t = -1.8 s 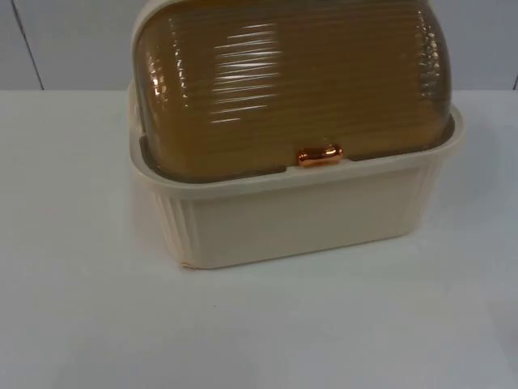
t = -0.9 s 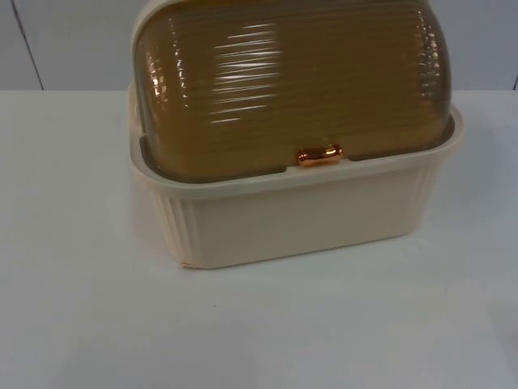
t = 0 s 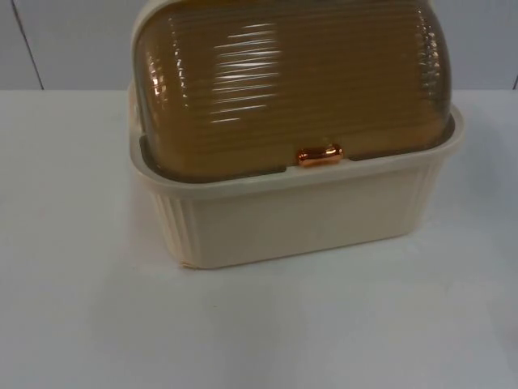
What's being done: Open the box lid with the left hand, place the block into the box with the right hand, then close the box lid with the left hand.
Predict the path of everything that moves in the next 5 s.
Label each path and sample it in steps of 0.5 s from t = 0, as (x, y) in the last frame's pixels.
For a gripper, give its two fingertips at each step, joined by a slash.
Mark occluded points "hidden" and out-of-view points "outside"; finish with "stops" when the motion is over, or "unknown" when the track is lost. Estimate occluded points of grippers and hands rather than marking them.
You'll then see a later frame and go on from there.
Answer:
translucent amber box lid: (293, 88) (293, 88) (293, 88) (293, 88) (293, 88) (293, 88) (293, 88) (293, 88) (293, 87) (293, 85) (293, 72)
left gripper: outside outside (113, 122)/(174, 65) (254, 194)/(320, 174) (304, 229)/(359, 211) (306, 206)/(360, 188) (314, 177)/(363, 162) (300, 166)/(344, 156) (300, 163)/(342, 154) (299, 157)/(339, 150) (296, 130)/(336, 123)

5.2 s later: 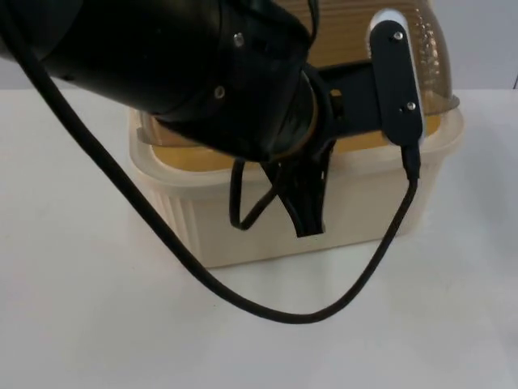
translucent amber box lid: (293, 66) (291, 53) (287, 28) stops
left gripper: (295, 119)/(334, 112) (286, 97)/(325, 89) (264, 63)/(301, 47) (221, 35)/(255, 20) outside outside outside outside outside outside outside

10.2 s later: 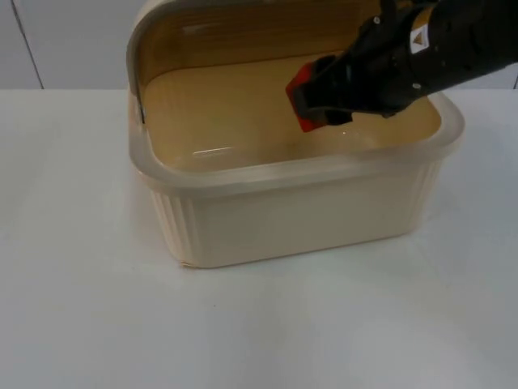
red block: (314, 96) (314, 141) (314, 166) stops
right gripper: (299, 104)/(321, 68) (286, 116)/(303, 83) (287, 130)/(299, 94) outside outside outside outside outside outside outside outside

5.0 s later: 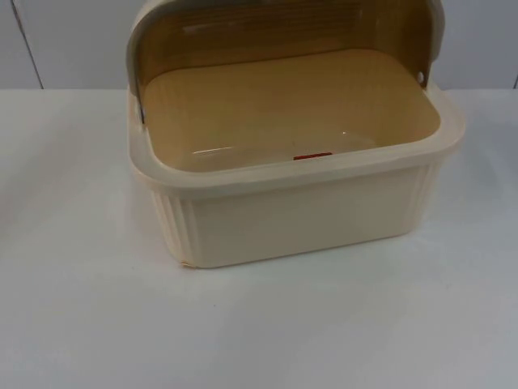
translucent amber box lid: (285, 28) (285, 28) (285, 28) (285, 28) (287, 27) (290, 36) (292, 60) (293, 82) (293, 88) stops
left gripper: outside outside outside outside outside (289, 18)/(312, 14) (302, 55)/(329, 50) (309, 103)/(338, 95) (311, 110)/(360, 96) outside outside

